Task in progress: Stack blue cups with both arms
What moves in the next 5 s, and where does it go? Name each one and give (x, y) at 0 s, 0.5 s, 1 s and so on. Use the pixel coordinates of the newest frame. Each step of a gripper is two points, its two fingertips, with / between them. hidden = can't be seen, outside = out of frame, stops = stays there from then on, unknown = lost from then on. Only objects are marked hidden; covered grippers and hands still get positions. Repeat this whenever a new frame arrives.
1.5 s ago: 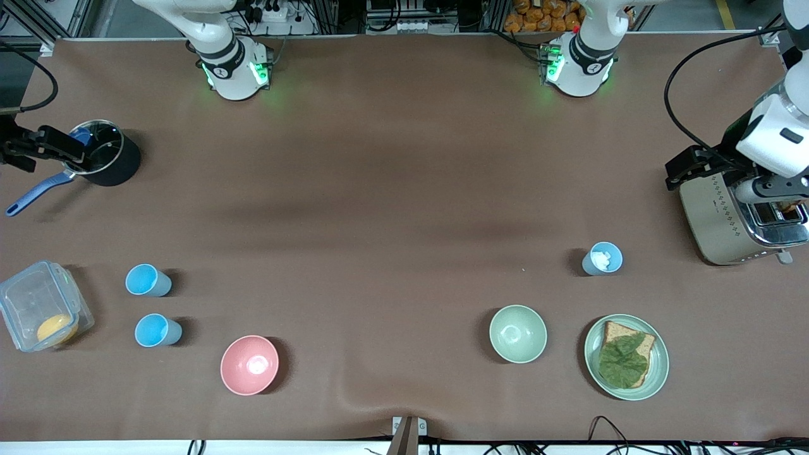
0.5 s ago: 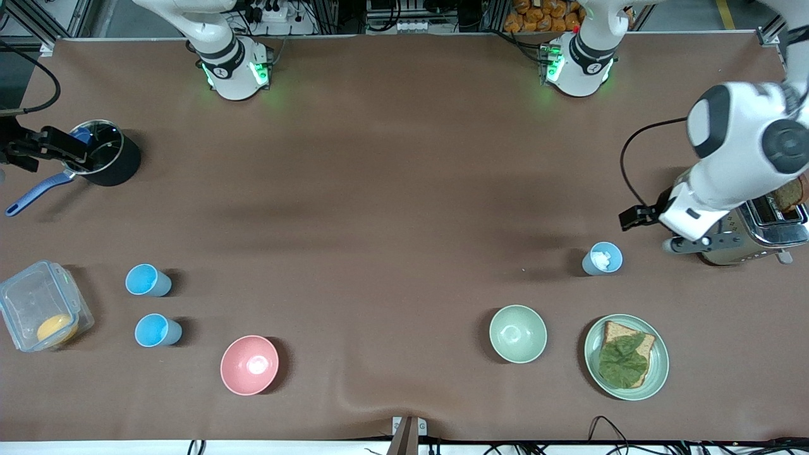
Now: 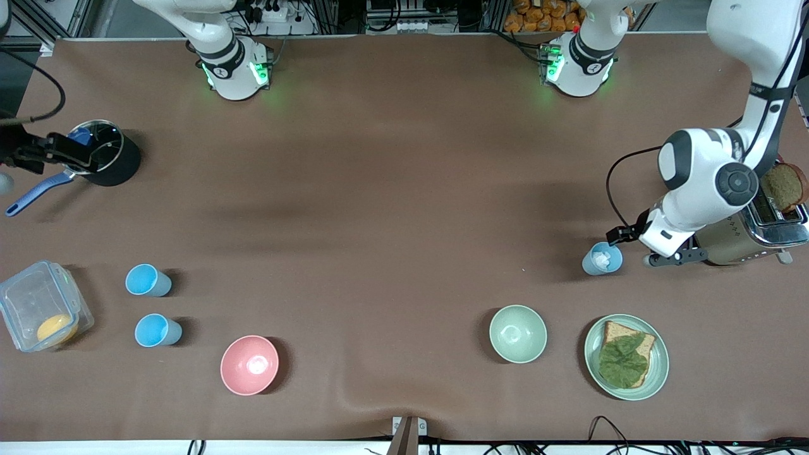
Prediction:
pale blue cup with white contents: (602, 259) (602, 259) (602, 259) (574, 256) (526, 252) (416, 208) (389, 205) stops
blue cup: (148, 281) (148, 281) (148, 281) (148, 281) (149, 281) (149, 278) (147, 256) (198, 238) (253, 220) (307, 208) (360, 205)
robot's left gripper: (610, 243)/(640, 239) (616, 248)/(624, 247) (616, 253)/(618, 253) (615, 259)/(617, 259) (546, 252)/(548, 252) (428, 202)/(430, 202) (398, 197)/(399, 196) (386, 208)/(404, 202) (468, 211)/(513, 197) (585, 218)/(636, 208) (656, 199)/(708, 190)
robot's right gripper: (45, 170)/(95, 169) (59, 221)/(97, 228) (76, 260)/(110, 267) (98, 272)/(130, 278) (113, 273)/(142, 279) (131, 274)/(137, 275) (131, 254)/(132, 255) (158, 214)/(159, 214) (215, 208)/(216, 208) (307, 202)/(308, 202) (356, 196)/(357, 197)

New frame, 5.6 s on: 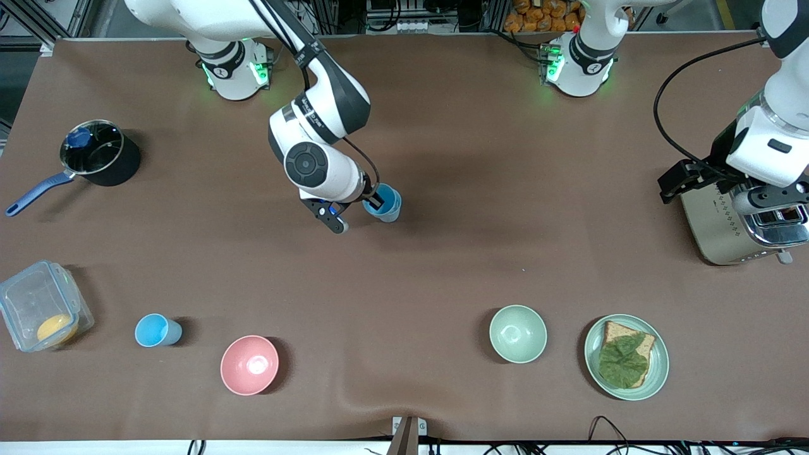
robot's left gripper: (665, 200)/(717, 190) (660, 199)/(712, 190) (649, 197)/(700, 189) (646, 196)/(698, 189) (645, 196)/(698, 189) (648, 196)/(700, 189) (653, 193)/(705, 185) (668, 185)/(721, 175) stops
robot's right gripper: (371, 192)/(372, 193) (374, 188)/(375, 189) (335, 187)/(357, 205) (242, 194)/(276, 210) (186, 185)/(222, 194) (143, 182)/(178, 187) (125, 182)/(163, 185) (78, 180)/(123, 182) (31, 160)/(84, 163) (29, 158)/(83, 160) (33, 154)/(86, 156)

